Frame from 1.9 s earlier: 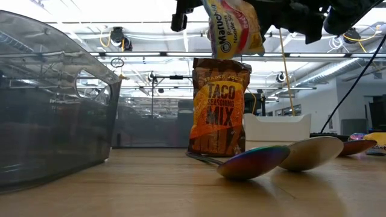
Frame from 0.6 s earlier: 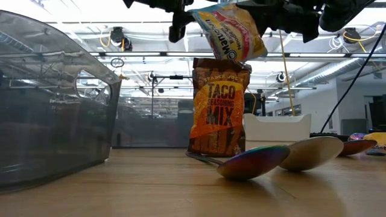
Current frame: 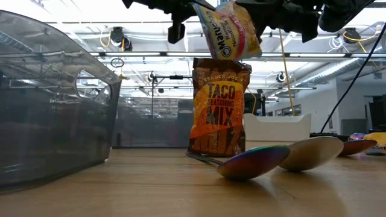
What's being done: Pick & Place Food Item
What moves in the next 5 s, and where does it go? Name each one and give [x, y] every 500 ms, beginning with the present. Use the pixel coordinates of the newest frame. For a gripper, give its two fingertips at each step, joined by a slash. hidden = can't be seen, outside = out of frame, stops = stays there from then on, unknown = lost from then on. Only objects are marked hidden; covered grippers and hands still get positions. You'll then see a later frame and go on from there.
Maruchan ramen packet: [230, 30] [226, 28] [203, 20] [192, 11] [190, 21] [190, 35] [189, 49] [188, 62] [188, 75] [192, 91] [204, 92]
robot's left gripper: [212, 11]/[212, 10] [214, 6]/[214, 6] [198, 2]/[198, 2] outside [195, 3]/[195, 3] [197, 15]/[197, 15] [187, 28]/[187, 28] [190, 44]/[190, 44] [188, 53]/[188, 53] [200, 60]/[200, 60] [206, 66]/[206, 66]
robot's right gripper: [236, 3]/[236, 3] outside/[235, 3] outside/[235, 17] [242, 3]/[236, 20] outside/[243, 16] [259, 0]/[252, 17] outside/[252, 15] outside/[252, 16] [257, 3]/[251, 19] stops

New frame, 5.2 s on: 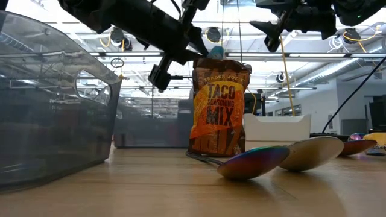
Maruchan ramen packet: [209, 87] [212, 85] [210, 91] [206, 103] [202, 115] stops
robot's left gripper: [209, 57]/[210, 57] [212, 47]/[212, 47] [209, 63]/[209, 63] [207, 68]/[207, 68] [204, 73]/[209, 64] [204, 53]/[212, 37] [156, 16]/[164, 3] [120, 7]/outside [119, 3]/outside [119, 5]/outside [117, 9]/outside
robot's right gripper: [256, 6]/[251, 21] [256, 6]/[250, 22] [256, 7]/[250, 22] [256, 7]/[250, 22] [256, 7]/[250, 22] [256, 8]/[250, 23] [256, 10]/[251, 25] [240, 42]/[243, 53] [215, 41]/[217, 55] [207, 14]/[205, 30] outside/[237, 13]

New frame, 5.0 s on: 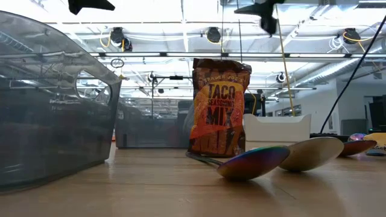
robot's left gripper: [117, 9]/outside [117, 21]/[120, 7] [127, 30]/[131, 13] [115, 21]/[111, 2] [112, 21]/[109, 8] [123, 26]/[127, 15] [127, 37]/[132, 27] stops
robot's right gripper: outside/[237, 13] [301, 45]/[310, 58] [348, 64]/[361, 76] [285, 75]/[294, 88] [273, 12]/[274, 26] outside [340, 36]/[323, 45] [362, 79]/[336, 86] [366, 113]/[345, 115] [378, 149]/[354, 143] [355, 144]/[345, 140]

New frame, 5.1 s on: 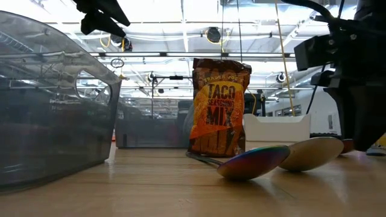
iridescent purple-orange spoon: [330, 148] [323, 145] [306, 118] [288, 83] [254, 46] [209, 5] [193, 2] [184, 0] hidden hidden hidden
robot's left gripper: [127, 36]/[131, 25] [127, 36]/[131, 26] [127, 36]/[130, 26] [128, 34]/[131, 24] outside outside outside outside outside outside outside
robot's right gripper: [352, 143]/[347, 140] [353, 136]/[352, 136] [319, 83]/[319, 83] [293, 38]/[293, 38] outside outside outside outside outside outside outside

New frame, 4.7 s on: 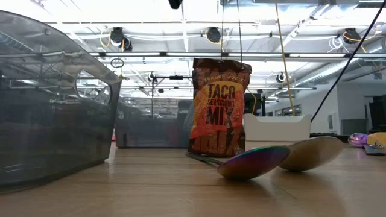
iridescent purple-orange spoon: hidden hidden hidden hidden hidden hidden hidden hidden hidden [257, 63] [261, 83]
robot's left gripper: outside outside outside outside outside outside outside outside [162, 4]/outside [166, 2]/outside [163, 7]/outside
robot's right gripper: outside outside outside outside outside outside outside [241, 19]/[241, 19] [260, 44]/[260, 44] [267, 72]/[267, 72] [276, 90]/[276, 90]

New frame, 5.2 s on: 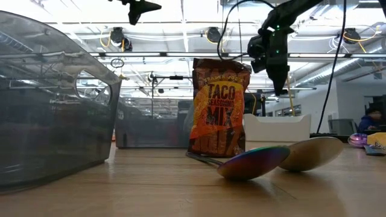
iridescent purple-orange spoon: [261, 90] [270, 97] [276, 109] [270, 110] [269, 113] [267, 115] [266, 118] hidden hidden hidden hidden
robot's left gripper: [162, 7]/outside [160, 11]/outside [160, 12]/outside [160, 12]/outside [160, 13]/outside [160, 13]/outside [160, 13]/outside [160, 13]/outside [159, 11]/outside outside [109, 11]/outside
robot's right gripper: [280, 94]/[280, 94] [293, 96]/[293, 96] [300, 110]/[300, 110] [293, 112]/[293, 112] [295, 112]/[295, 112] [299, 119]/[299, 119] [294, 122]/[294, 122] [294, 123]/[294, 123] [272, 108]/[274, 108] [220, 64]/[222, 70] [200, 31]/[201, 37]

